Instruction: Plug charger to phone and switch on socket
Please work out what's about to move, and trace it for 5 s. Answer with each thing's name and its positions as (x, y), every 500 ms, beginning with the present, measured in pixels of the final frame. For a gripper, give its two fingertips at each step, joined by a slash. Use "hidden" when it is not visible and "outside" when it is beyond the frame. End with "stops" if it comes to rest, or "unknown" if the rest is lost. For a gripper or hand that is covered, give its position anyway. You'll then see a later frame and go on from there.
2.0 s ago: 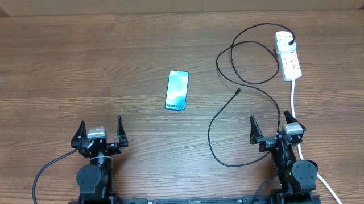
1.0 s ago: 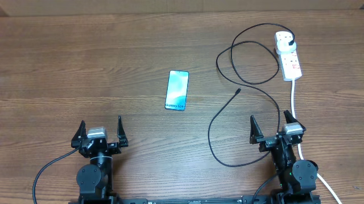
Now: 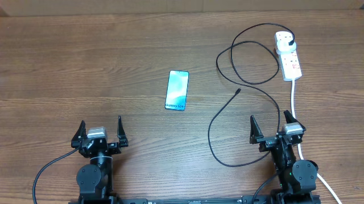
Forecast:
robot's left gripper: (86, 122)/(118, 118) (106, 115)/(137, 121) (111, 114)/(142, 124) (99, 111)/(133, 120) (100, 107)/(135, 119) (126, 90)/(152, 101) (129, 108)/(155, 109) (131, 104)/(161, 107) (127, 113)/(160, 111) (132, 107)/(164, 104) (144, 99)/(175, 95)

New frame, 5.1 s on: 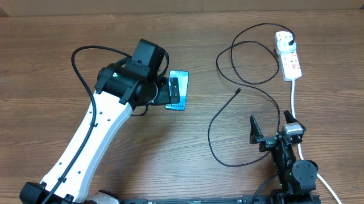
robot's left gripper: (145, 98)/(175, 94) (153, 102)/(182, 99) (160, 86)/(187, 83) (163, 90)/(189, 87) (165, 92)/(190, 91) (162, 90)/(187, 89) stops

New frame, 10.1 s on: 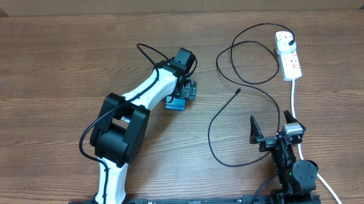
robot's left gripper: (165, 92)/(189, 95) (167, 94)/(187, 96) (168, 94)/(187, 96) (168, 94)/(186, 96) (168, 96)/(185, 98) (173, 90)/(191, 91) (172, 89)/(189, 89) (168, 101)/(185, 102) (164, 93)/(187, 96) (164, 95)/(188, 98) (168, 97)/(187, 99)

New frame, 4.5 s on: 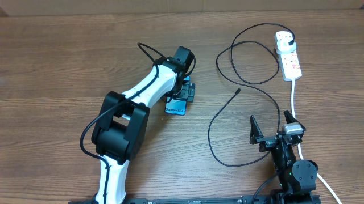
blue-screen smartphone: (178, 95) (178, 96) (179, 96) (179, 96) (179, 96) (179, 96) (176, 97) (174, 95) (180, 83) (182, 60) (177, 49)
robot's left gripper: (164, 95)/(188, 98) (168, 97)/(187, 99) (169, 97)/(187, 99) (168, 97)/(187, 100) (168, 97)/(187, 100) (169, 98)/(186, 100) (167, 98)/(184, 100) (164, 96)/(181, 97) (174, 88)/(190, 85) (180, 66)/(185, 52) (175, 57)/(175, 38)

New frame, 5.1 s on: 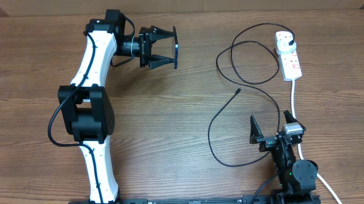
blue-screen smartphone: (176, 48) (176, 48) (176, 48) (176, 48) (176, 48) (176, 48) (176, 48) (176, 48) (183, 53) (188, 59) (189, 61)
robot's left gripper: (175, 57)/(175, 37) (175, 57)/(175, 37) (175, 56)/(175, 37) (175, 56)/(175, 37) (175, 56)/(175, 37) (175, 56)/(175, 37) (175, 56)/(175, 37) (175, 56)/(175, 37) (179, 61)/(181, 43) (188, 69)/(193, 51) (188, 69)/(193, 51)
robot's right gripper: (254, 117)/(284, 112) (254, 117)/(284, 112) (254, 117)/(284, 112) (231, 134)/(255, 114) (242, 156)/(264, 121) (246, 102)/(275, 89) (201, 92)/(225, 89) (188, 66)/(218, 67) (174, 67)/(204, 67) (182, 70)/(204, 70) (188, 69)/(206, 71)

